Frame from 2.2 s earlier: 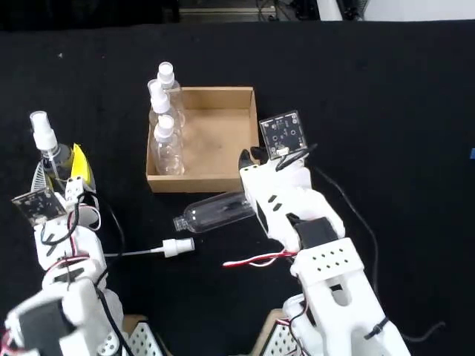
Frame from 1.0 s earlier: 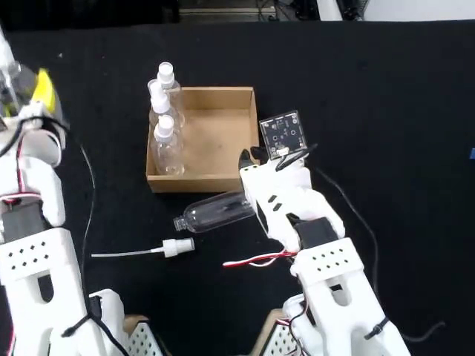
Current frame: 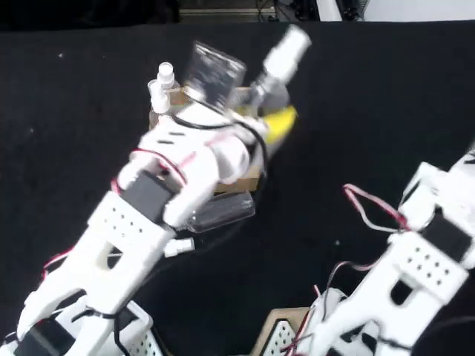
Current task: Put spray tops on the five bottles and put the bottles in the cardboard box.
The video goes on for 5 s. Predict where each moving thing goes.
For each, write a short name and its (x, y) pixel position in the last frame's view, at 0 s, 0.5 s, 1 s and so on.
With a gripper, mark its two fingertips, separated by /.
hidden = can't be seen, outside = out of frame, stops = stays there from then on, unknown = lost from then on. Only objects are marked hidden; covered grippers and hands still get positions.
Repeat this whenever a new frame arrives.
clear bottle with white spray top: (272, 82) (280, 115) (289, 148) (298, 173) (310, 166) (318, 163) (324, 163) (329, 165) (330, 169) (331, 173) (332, 175)
left gripper: (295, 108)/(254, 89) (302, 137)/(265, 118) (308, 167)/(276, 146) (317, 188)/(287, 167) (332, 176)/(302, 155) (340, 172)/(310, 151) (345, 172)/(315, 152) (349, 174)/(319, 153) (352, 183)/(319, 156) (354, 191)/(320, 159) (351, 200)/(314, 165)

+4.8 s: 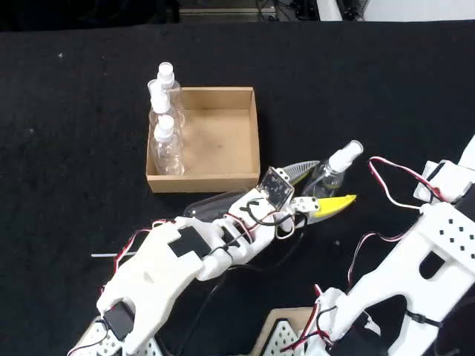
left gripper: (356, 196)/(320, 161) (339, 208)/(301, 172) (319, 222)/(279, 184) (286, 243)/(248, 209) (243, 246)/(212, 219) (218, 252)/(194, 227) stops
right gripper: outside outside outside outside outside (348, 192)/(379, 190) (315, 188)/(349, 182) (304, 186)/(341, 179) (306, 179)/(343, 177) (308, 176)/(343, 175) (314, 170)/(346, 170)

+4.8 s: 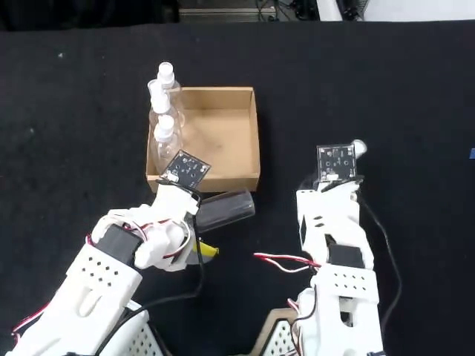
clear bottle with white spray top: (335, 174) (343, 164) (326, 144) (279, 116) (253, 101) (239, 96) (230, 94) (230, 96) (231, 98) (233, 97) (235, 98)
left gripper: (218, 251)/(194, 226) (218, 251)/(194, 226) (216, 254)/(192, 229) (194, 244)/(164, 225) (155, 219)/(117, 212) (135, 211)/(94, 211) (122, 207)/(81, 210) stops
right gripper: (310, 175)/(342, 175) (320, 162)/(352, 163) (303, 147)/(335, 146) (254, 129)/(286, 122) (231, 114)/(260, 106) (219, 109)/(247, 101) (213, 107)/(239, 98) (214, 109)/(241, 100) (216, 111)/(242, 101) (213, 112)/(249, 99) (214, 110)/(252, 97)

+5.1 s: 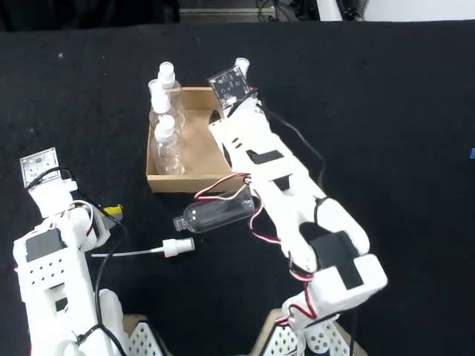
clear plastic bottle: (216, 211) (216, 211) (216, 211) hidden hidden hidden hidden hidden hidden hidden (346, 186)
left gripper: (122, 207)/(81, 210) (124, 211)/(82, 214) (123, 208)/(82, 213) (96, 207)/(57, 217) (96, 206)/(57, 217) (96, 206)/(57, 217) (96, 206)/(57, 217) (96, 206)/(57, 217) (96, 206)/(57, 217) (98, 205)/(60, 216) (115, 208)/(79, 211)
right gripper: (215, 110)/(252, 97) (231, 113)/(265, 102) (250, 187)/(263, 160) (212, 234)/(209, 199) (204, 230)/(199, 198) (210, 221)/(210, 197) (247, 202)/(263, 182) (287, 206)/(305, 187) (318, 207)/(339, 189) (320, 194)/(345, 180) (332, 176)/(363, 170)

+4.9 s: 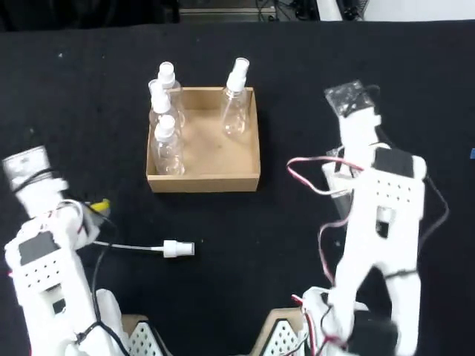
clear plastic bottle: (342, 184) (364, 193) (385, 202) (394, 205) (394, 205) (394, 205) (394, 205) (394, 205) (384, 200) (367, 192) (350, 183)
left gripper: (108, 201)/(70, 209) (142, 234)/(115, 221) (176, 267)/(159, 233) (191, 279)/(178, 236) (183, 268)/(177, 237) (179, 271)/(177, 250) (177, 262)/(174, 244) (131, 238)/(121, 226) (88, 223)/(73, 217) (67, 222)/(52, 219) (46, 221)/(31, 221)
right gripper: (328, 174)/(358, 167) (350, 184)/(380, 181) (372, 194)/(401, 195) (381, 198)/(410, 200) (381, 198)/(410, 200) (381, 198)/(410, 200) (381, 198)/(410, 200) (381, 198)/(410, 200) (370, 194)/(401, 195) (351, 187)/(386, 186) (333, 180)/(370, 176)

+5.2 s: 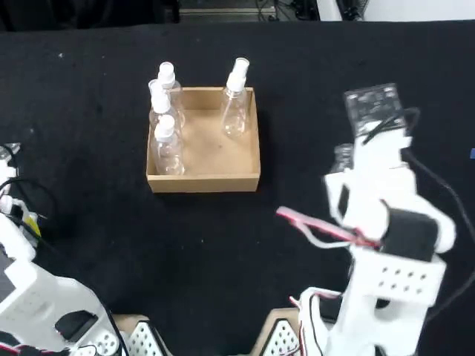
clear plastic bottle: (344, 179) (330, 177) (317, 175) (283, 173) (218, 172) (212, 175) (212, 176) (212, 172) (212, 172) (214, 169) (226, 159)
white spray top with tube: hidden hidden hidden hidden hidden (86, 138) (175, 89) (182, 83) (189, 97) (194, 123) (215, 126)
left gripper: (37, 221)/(23, 222) (44, 223)/(30, 225) (50, 225)/(37, 227) (43, 204)/(29, 208) (16, 149)/(0, 155) (84, 89)/(60, 94) (187, 52)/(154, 56) (193, 41)/(160, 44) (201, 58)/(170, 61) (190, 92)/(158, 95) (149, 99)/(104, 111)
right gripper: (326, 177)/(364, 173) (311, 176)/(351, 169) (297, 175)/(337, 165) (261, 175)/(299, 159) (195, 177)/(225, 151) (189, 180)/(219, 153) (188, 181)/(217, 154) (186, 174)/(216, 150) (185, 172)/(216, 149) (187, 167)/(218, 144) (200, 151)/(234, 133)

